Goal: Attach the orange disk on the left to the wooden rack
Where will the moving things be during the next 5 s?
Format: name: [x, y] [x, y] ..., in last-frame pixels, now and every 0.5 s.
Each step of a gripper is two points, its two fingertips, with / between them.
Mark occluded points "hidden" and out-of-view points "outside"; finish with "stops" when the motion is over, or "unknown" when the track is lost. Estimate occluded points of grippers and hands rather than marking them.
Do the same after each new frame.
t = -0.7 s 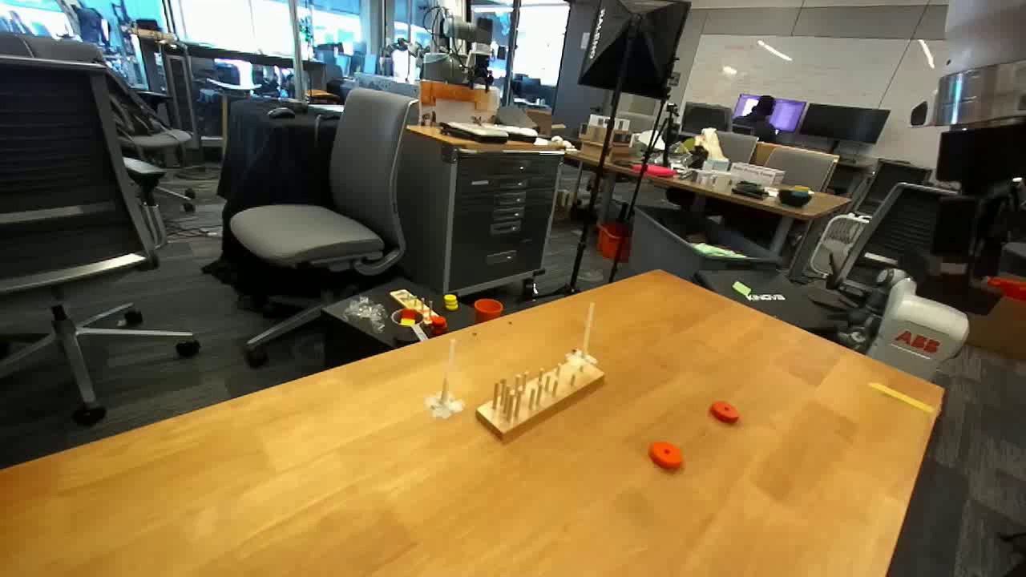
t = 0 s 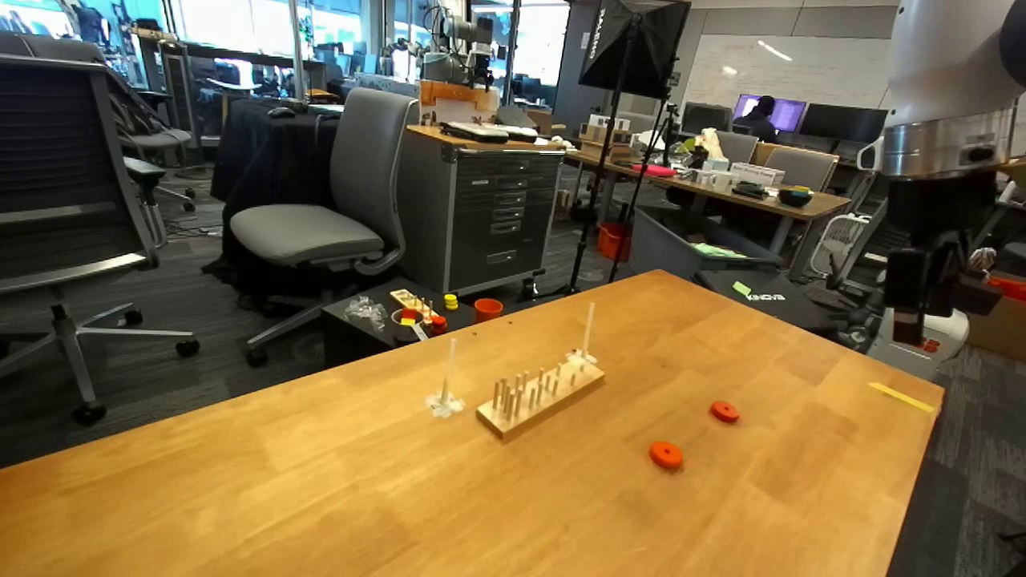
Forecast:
orange disk: [665, 455] [665, 455] [665, 455] [665, 455] [665, 455] [666, 455] [668, 455] [670, 452] [662, 430] [638, 385] [611, 367]
gripper: [938, 316]/[910, 342] [934, 323]/[903, 350] [830, 415]/[789, 442] [728, 439]/[681, 465] [691, 436]/[643, 459] [692, 441]/[645, 463] [692, 448]/[652, 467] [682, 453]/[659, 462] [677, 434]/[655, 443] [651, 386]/[628, 392] [624, 370]/[602, 374]

